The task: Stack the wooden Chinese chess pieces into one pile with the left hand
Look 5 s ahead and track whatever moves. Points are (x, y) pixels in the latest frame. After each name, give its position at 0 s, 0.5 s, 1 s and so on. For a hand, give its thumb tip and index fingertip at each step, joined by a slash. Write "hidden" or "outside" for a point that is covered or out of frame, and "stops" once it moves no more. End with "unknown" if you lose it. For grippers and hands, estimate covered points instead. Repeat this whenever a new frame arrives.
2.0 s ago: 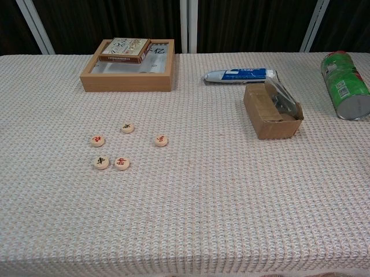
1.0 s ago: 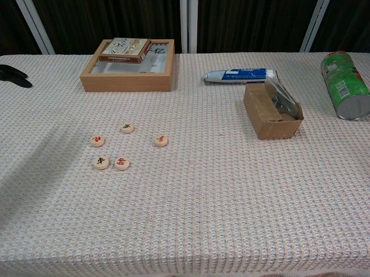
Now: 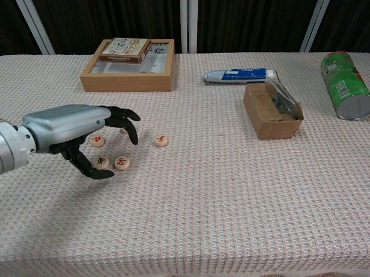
wooden chess piece with red character: (122, 163) (122, 163) (122, 163) (120, 163) (110, 145) (97, 133) (95, 137) stops
left robot hand: (113, 174)/(136, 143) (121, 176)/(133, 154) (120, 173)/(128, 157) (119, 171)/(125, 157) (108, 152)/(115, 138) (95, 140)/(101, 127) (93, 144)/(99, 132) (93, 144)/(102, 132) (94, 141)/(109, 121) (111, 131)/(125, 111) (124, 133)/(134, 117)

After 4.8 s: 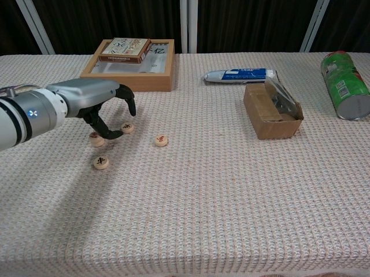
wooden chess piece with black character: (127, 128) (127, 128) (126, 128) (124, 124) (108, 122) (89, 123) (94, 131) (97, 134) stops
left robot hand: (122, 133)/(134, 115) (127, 135)/(134, 121) (127, 135)/(131, 123) (124, 131)/(127, 119) (107, 129)/(111, 116) (88, 130)/(93, 118) (94, 138)/(98, 126) (95, 141)/(100, 129) (92, 141)/(101, 127) (91, 144)/(106, 126) (90, 147)/(104, 130)

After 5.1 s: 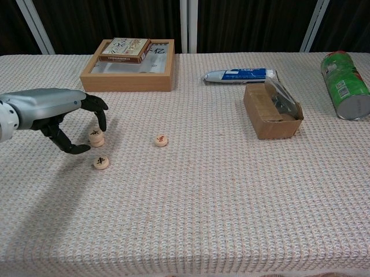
wooden chess piece with black character: (101, 163) (101, 163) (101, 163) (101, 163) (101, 163) (100, 164) (100, 163) (101, 151) (97, 134) (94, 129) (96, 130)
left robot hand: (90, 147)/(103, 130) (97, 148)/(113, 128) (102, 170)/(119, 150) (93, 173)/(110, 154) (93, 171)/(107, 156) (95, 171)/(106, 157) (96, 169)/(105, 156) (96, 158)/(106, 144) (92, 140)/(101, 127) (90, 135)/(99, 122) (89, 135)/(100, 120)

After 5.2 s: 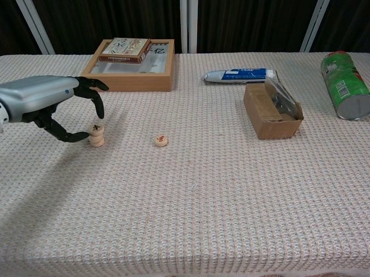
wooden chess piece with red character: (161, 141) (161, 141) (161, 141) (161, 141) (161, 141) (161, 142) (156, 140) (124, 127) (95, 120) (96, 124) (95, 126)
left robot hand: (88, 134)/(101, 118) (116, 129)/(129, 107) (144, 148)/(155, 126) (150, 150)/(158, 130) (156, 149)/(162, 134) (160, 149)/(165, 137) (156, 147)/(158, 133) (124, 135)/(127, 121) (94, 128)/(99, 115) (96, 132)/(100, 119) (93, 132)/(99, 118)

